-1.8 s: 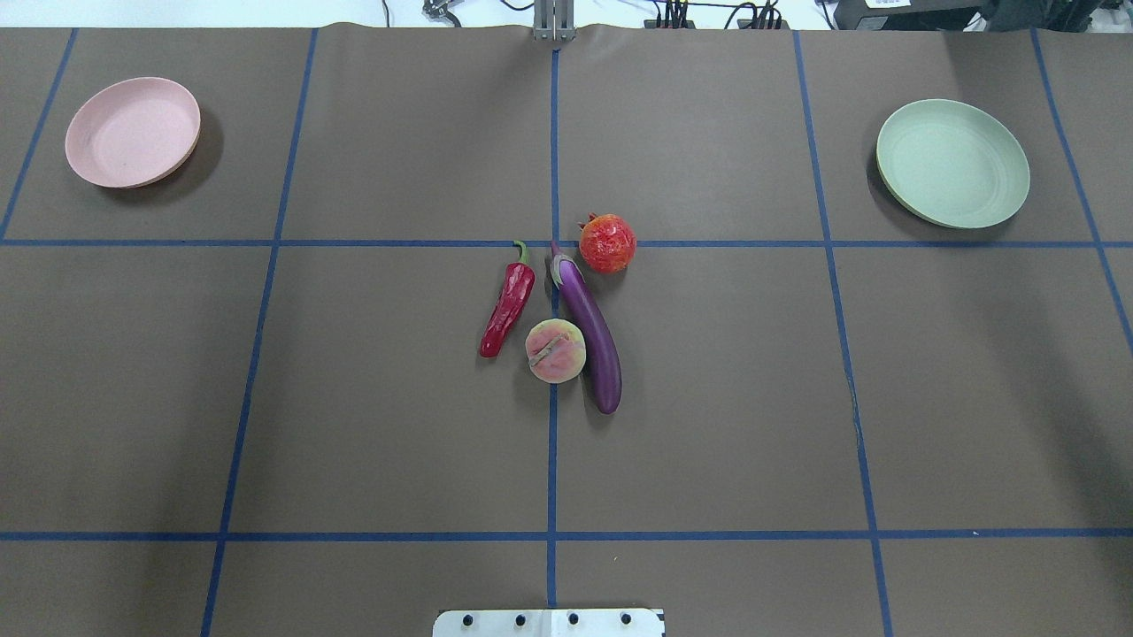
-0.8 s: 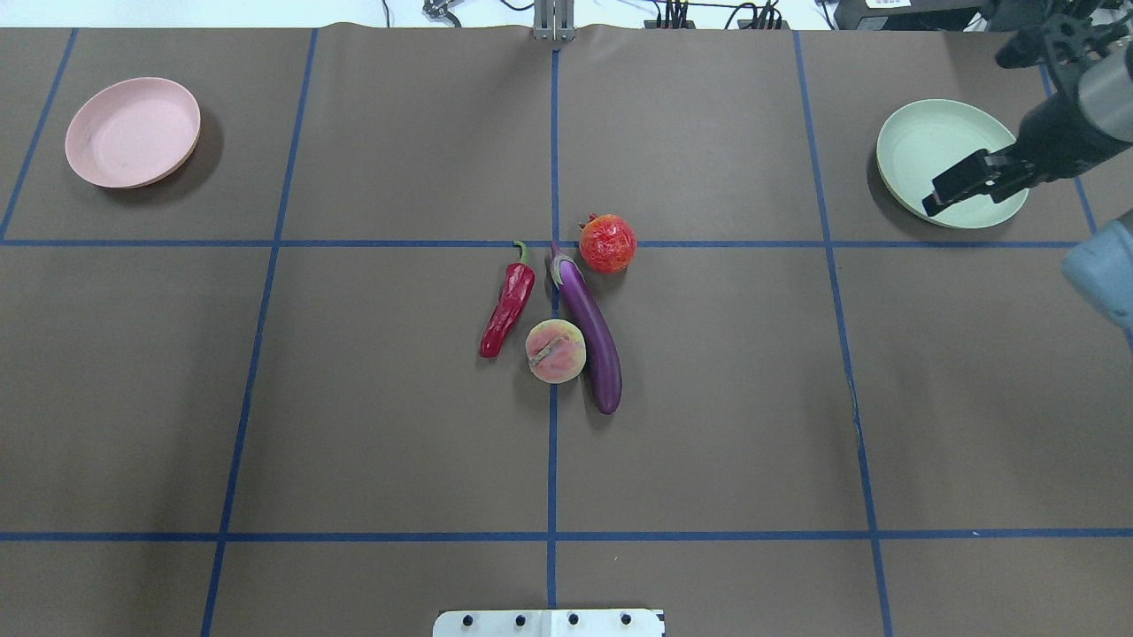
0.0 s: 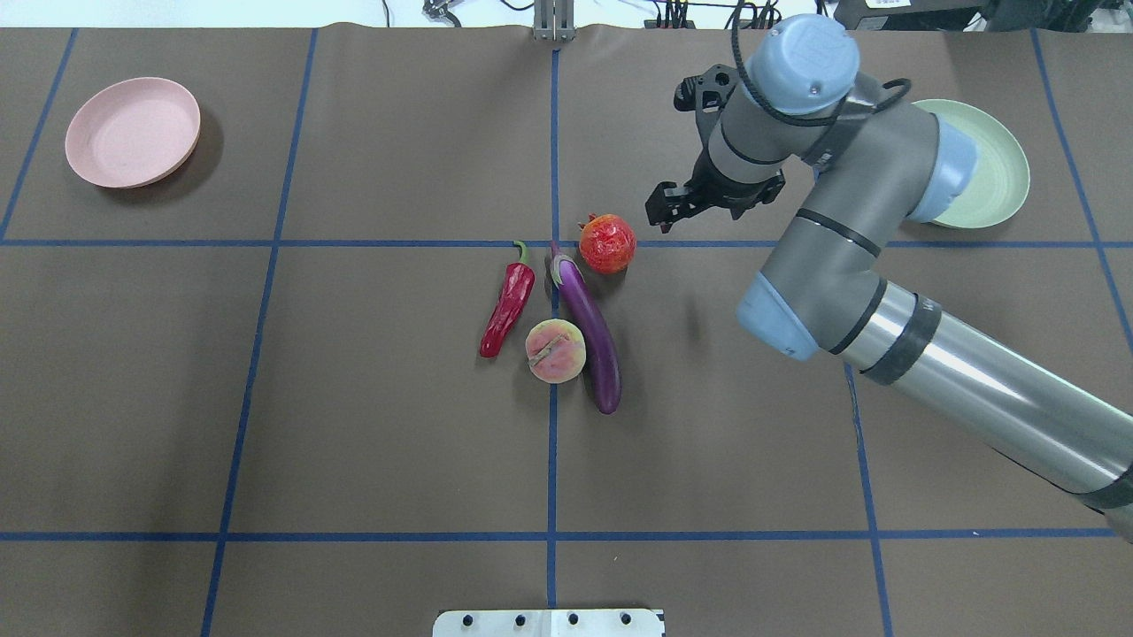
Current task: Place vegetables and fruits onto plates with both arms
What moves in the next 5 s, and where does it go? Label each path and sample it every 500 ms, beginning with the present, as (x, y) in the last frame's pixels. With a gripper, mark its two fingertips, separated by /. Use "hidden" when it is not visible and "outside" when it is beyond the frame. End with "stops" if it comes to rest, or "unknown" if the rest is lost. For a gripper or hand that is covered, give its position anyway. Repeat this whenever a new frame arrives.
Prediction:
red pomegranate: (607, 242) (607, 242) (607, 242) (609, 240) (611, 237) (622, 214) (702, 144) (820, 129) (922, 132) (941, 150) (932, 147)
robot's right gripper: (663, 227)/(726, 215) (590, 225)/(654, 214) (570, 234)/(632, 222) (573, 249)/(634, 236) (580, 255)/(635, 242) (593, 223)/(644, 211) (674, 151)/(724, 136) (800, 133)/(844, 113) (898, 147)/(937, 126) (920, 151)/(965, 128) (852, 122)/(906, 106)

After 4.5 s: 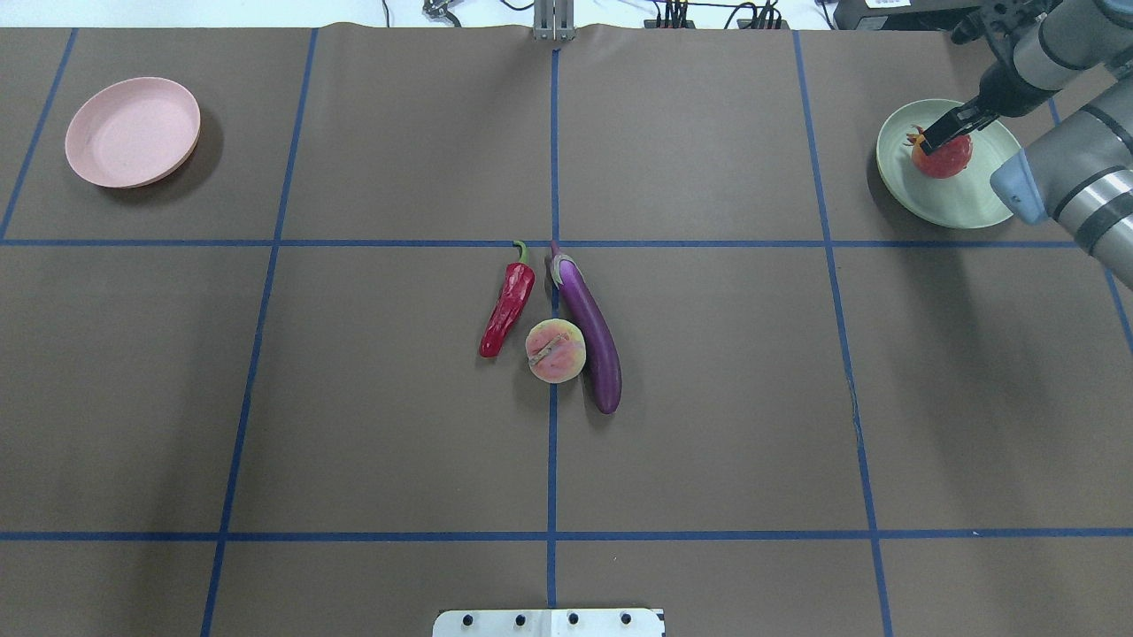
pink-yellow peach: (556, 350) (556, 350) (556, 350) (556, 350) (556, 350) (556, 350) hidden hidden hidden (707, 169) (803, 161)
robot's right gripper: (918, 149)/(965, 126) (846, 123)/(899, 108) (695, 181)/(756, 172) (569, 269)/(637, 259) (528, 335)/(594, 321) (513, 345)/(579, 331) (523, 354)/(584, 338) (524, 347)/(576, 332) (553, 247)/(610, 233) (709, 151)/(759, 136) (870, 121)/(910, 100)

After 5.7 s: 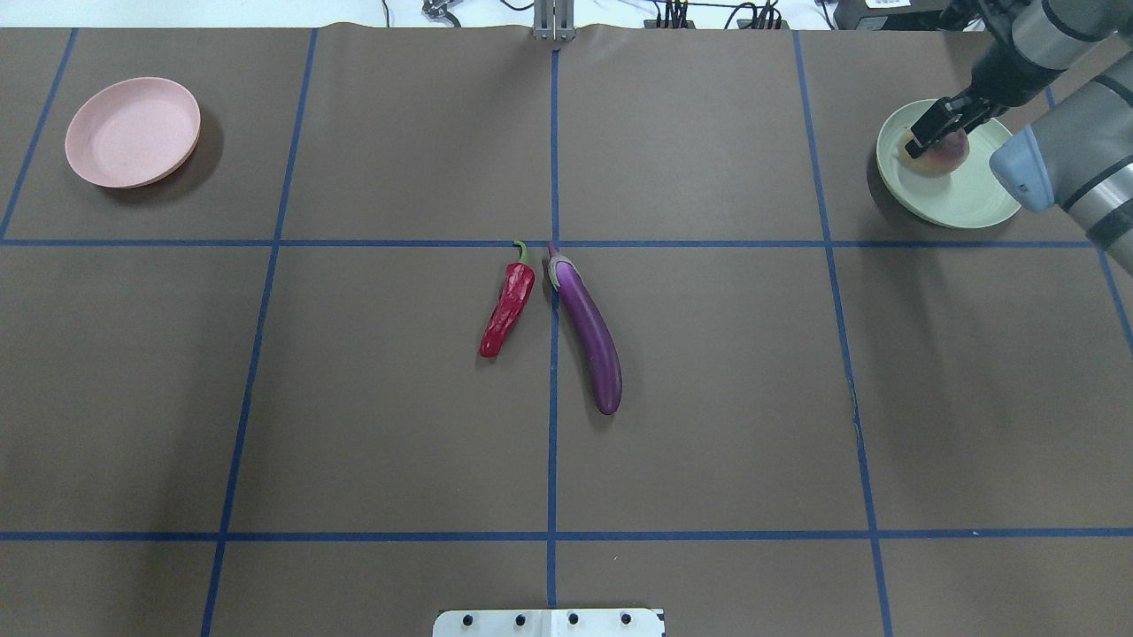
pink-yellow peach: (937, 149) (942, 161) (955, 178) (962, 186) stops
robot's left gripper: outside outside outside outside outside outside outside/(14, 201) (198, 234)/(255, 244) (377, 271)/(437, 277) (462, 284)/(523, 288) (487, 303)/(543, 308)
robot's right gripper: (905, 154)/(944, 138) (911, 168)/(953, 155) (929, 192)/(973, 178) (941, 189)/(990, 172) (988, 138)/(1044, 129) (1095, 122)/outside outside outside outside stops

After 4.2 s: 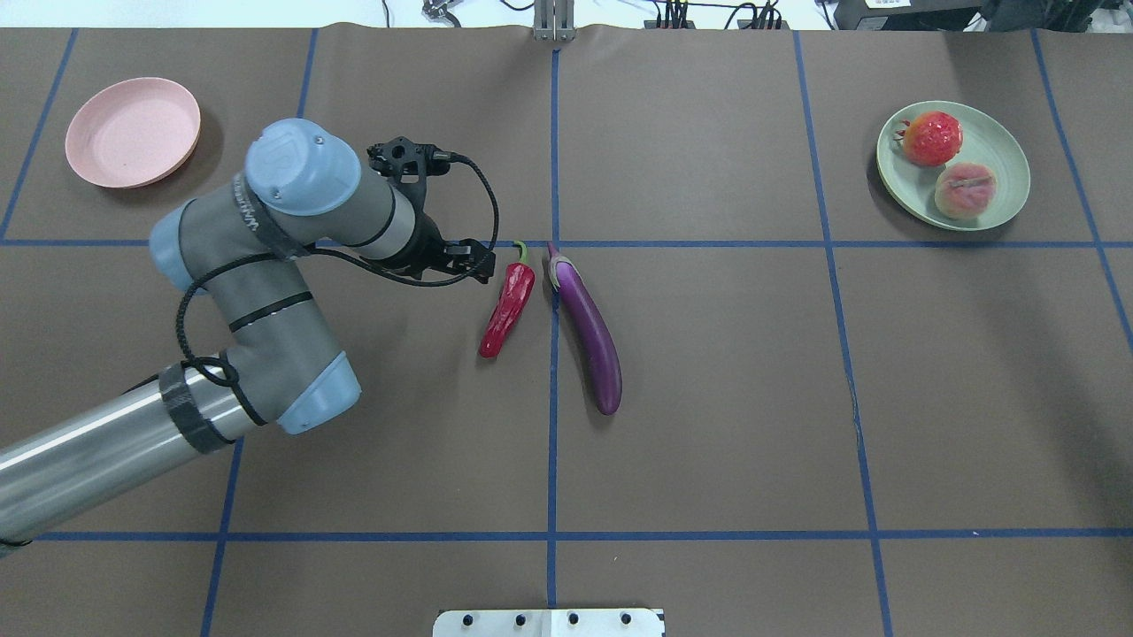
red chili pepper: (508, 306) (508, 306) (508, 304) (494, 280) (357, 199) (215, 142) (170, 150) (126, 157) stops
robot's left gripper: (421, 274)/(482, 278) (472, 294)/(533, 298) (499, 306)/(534, 309) (489, 281)/(509, 284) (376, 193)/(397, 199) (171, 124)/(189, 133) (75, 124)/(93, 133) (73, 93)/(131, 114) (192, 113)/(253, 117) (381, 196)/(446, 190) (533, 275)/(597, 261)

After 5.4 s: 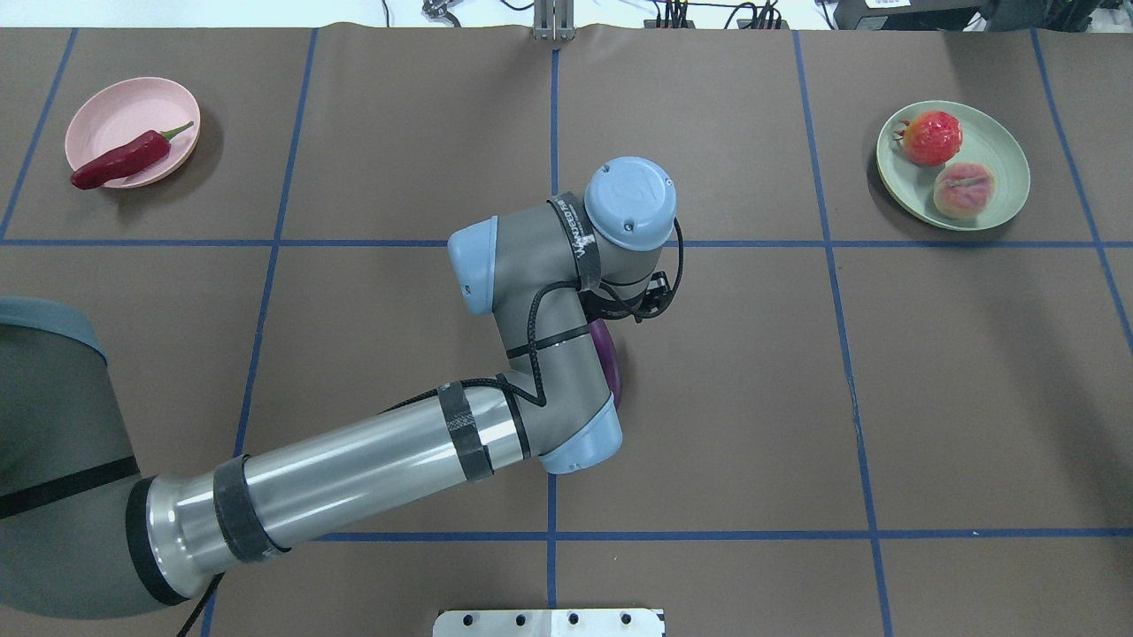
purple eggplant: (589, 331) (589, 331) (588, 312) (449, 206) (308, 100) (175, 57) (110, 72) (109, 89) (127, 100) stops
robot's left gripper: (571, 330)/(634, 317) (580, 357)/(633, 348) (581, 337)/(608, 332) (485, 237)/(514, 239) (290, 134)/(316, 146) (149, 79)/(169, 95) (71, 85)/(91, 105) (51, 80)/(95, 121) (9, 87)/(61, 119) outside outside

